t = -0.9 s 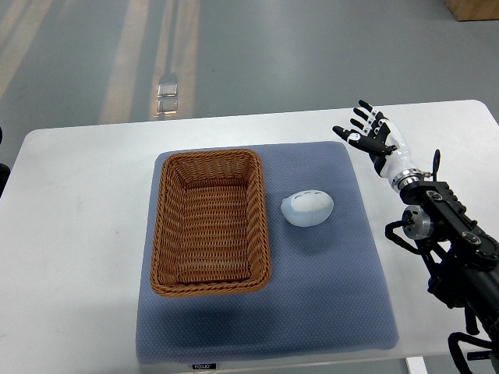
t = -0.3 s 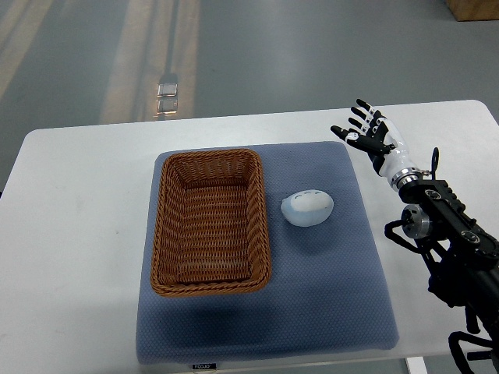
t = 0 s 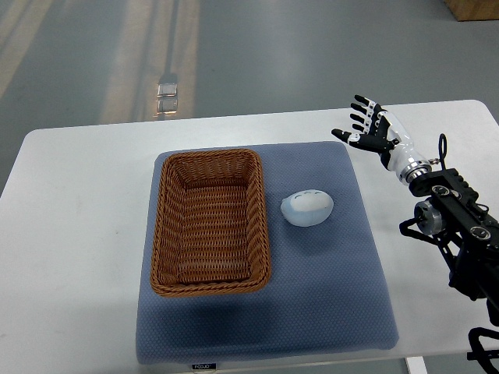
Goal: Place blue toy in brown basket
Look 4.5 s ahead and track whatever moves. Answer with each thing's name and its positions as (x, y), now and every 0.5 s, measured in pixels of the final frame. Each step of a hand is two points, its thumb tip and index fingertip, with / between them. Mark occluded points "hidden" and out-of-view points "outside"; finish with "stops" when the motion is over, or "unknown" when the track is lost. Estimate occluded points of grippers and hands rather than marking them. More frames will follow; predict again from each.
light blue plush toy: (307, 208) (307, 208) (307, 208) (307, 208) (308, 209) (313, 195) (254, 148) (220, 189) (208, 215) (209, 221)
five-fingered robot hand: (332, 132)/(356, 96) (327, 135)/(321, 79) (306, 184)/(272, 135) (317, 221)/(277, 182) (319, 219)/(289, 196) (314, 196)/(298, 182) (257, 148)/(238, 134) (235, 176)/(194, 142) (255, 153)/(233, 102) (306, 117)/(318, 77)

